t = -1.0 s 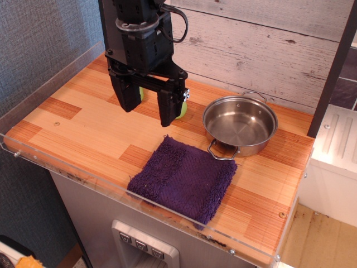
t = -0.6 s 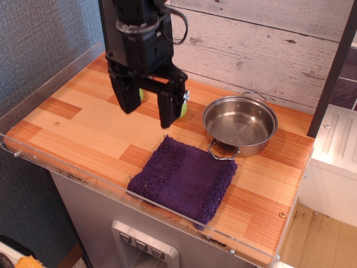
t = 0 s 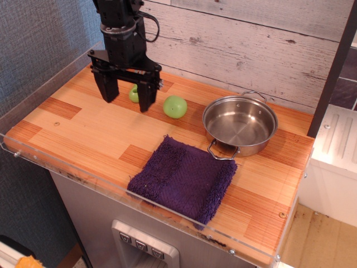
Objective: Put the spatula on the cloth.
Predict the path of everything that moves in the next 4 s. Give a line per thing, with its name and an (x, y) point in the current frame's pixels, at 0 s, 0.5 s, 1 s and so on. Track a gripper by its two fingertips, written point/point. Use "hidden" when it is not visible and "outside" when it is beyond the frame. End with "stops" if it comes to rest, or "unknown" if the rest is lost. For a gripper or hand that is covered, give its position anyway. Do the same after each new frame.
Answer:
spatula with green handle: (142, 85) (142, 85) (140, 84) (159, 97) (177, 109) (189, 132) (181, 171) (180, 176) (181, 176)
black robot gripper: (110, 101)/(144, 111) (107, 93)/(140, 99) (114, 98)/(146, 102) (135, 111)/(164, 117) (157, 123)/(182, 132) (171, 146)/(194, 156) (161, 183)/(185, 193) (155, 177)/(183, 189) (143, 140)/(185, 160)

